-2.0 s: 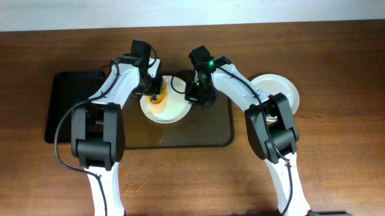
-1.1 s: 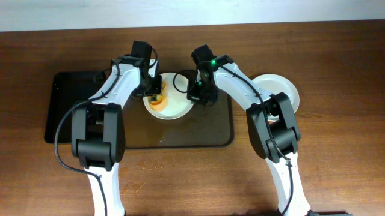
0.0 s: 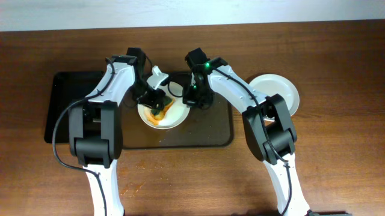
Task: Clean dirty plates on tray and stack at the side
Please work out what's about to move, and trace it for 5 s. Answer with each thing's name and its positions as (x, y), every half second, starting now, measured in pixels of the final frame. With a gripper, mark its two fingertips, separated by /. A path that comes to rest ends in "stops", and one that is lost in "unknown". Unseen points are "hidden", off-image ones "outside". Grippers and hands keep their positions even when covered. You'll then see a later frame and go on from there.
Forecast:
white plate with orange sauce: (164, 105) (162, 102) (161, 103) (161, 105) (161, 106) (161, 106) (161, 106) (165, 97) stops
orange and green sponge: (160, 109) (157, 96) (154, 95) (150, 103) (147, 107) (147, 107) (148, 112) (150, 102) (152, 99) (153, 99) (156, 90)
robot's left gripper: (163, 109)/(163, 109) (157, 85)/(157, 85) (145, 106)/(145, 106) (155, 109)/(155, 109) (143, 111)/(143, 111) (147, 106)/(147, 106) (149, 113)/(149, 113) (153, 100)/(153, 100) (154, 100)/(154, 100) (153, 102)/(153, 102) (155, 95)/(155, 95)

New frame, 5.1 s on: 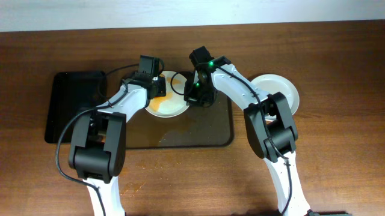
white plate with orange sauce: (166, 94) (166, 94) (166, 94) (165, 99) (165, 111) (165, 106) (164, 101) (177, 96) (196, 97) (201, 90) (215, 87)
orange and green sponge: (156, 88) (156, 87) (156, 85) (153, 91) (150, 111) (153, 103) (145, 83) (140, 79) (139, 79) (139, 79) (142, 81)
large dark gray tray: (175, 110) (175, 110) (175, 110) (175, 110) (175, 110) (175, 110) (175, 110) (179, 113) stops
robot's left gripper: (155, 94)/(155, 94) (156, 91)/(156, 91) (156, 90)/(156, 90) (155, 92)/(155, 92) (150, 120)/(150, 120) (155, 103)/(155, 103) (152, 84)/(152, 84) (140, 77)/(140, 77) stops
robot's right gripper: (188, 105)/(188, 105) (188, 105)/(188, 105) (188, 105)/(188, 105) (188, 105)/(188, 105) (187, 107)/(187, 107) (188, 105)/(188, 105) (187, 105)/(188, 105) (197, 106)/(198, 106) (222, 90)/(223, 90) (212, 86)/(212, 86) (215, 83)/(215, 82)

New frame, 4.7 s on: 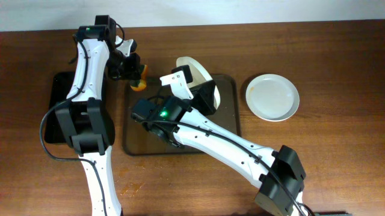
white plate with orange sauce: (198, 85) (227, 89) (255, 93) (272, 96) stops
orange and green sponge: (139, 79) (144, 83) (149, 88) (150, 89) (147, 86) (146, 86) (146, 86) (142, 81) (128, 84) (99, 99) (87, 105)
robot's left gripper: (140, 77)/(140, 77) (140, 77)/(140, 77) (153, 86)/(153, 86) (149, 86)/(149, 86) (147, 85)/(147, 85) (146, 84)/(146, 84) (146, 84)/(146, 84) (146, 84)/(146, 84) (110, 76)/(110, 76) (82, 101)/(86, 100) (54, 88)/(83, 75)
robot's right gripper: (213, 83)/(213, 83) (241, 83)/(241, 83) (302, 87)/(302, 87) (284, 105)/(300, 112) (267, 85)/(284, 91) (232, 111)/(242, 111) (236, 115)/(238, 115) (234, 108)/(235, 108) (223, 84)/(249, 81) (222, 84)/(248, 81) (224, 78)/(251, 76)

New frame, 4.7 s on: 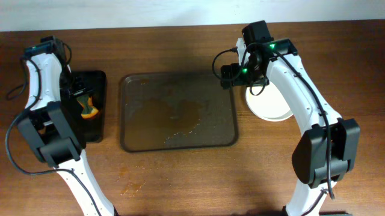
robot's left gripper: (64, 108)/(90, 97) (52, 70)/(85, 58) (54, 70)/(87, 58) (54, 70)/(88, 58) (55, 70)/(88, 58) (55, 70)/(88, 58) (49, 58)/(83, 46) (66, 105)/(103, 102) (84, 139)/(118, 137) stops
robot's right gripper: (222, 84)/(248, 82) (239, 64)/(273, 60) (275, 81)/(318, 75) (285, 92)/(323, 92) (267, 130)/(297, 127) stops

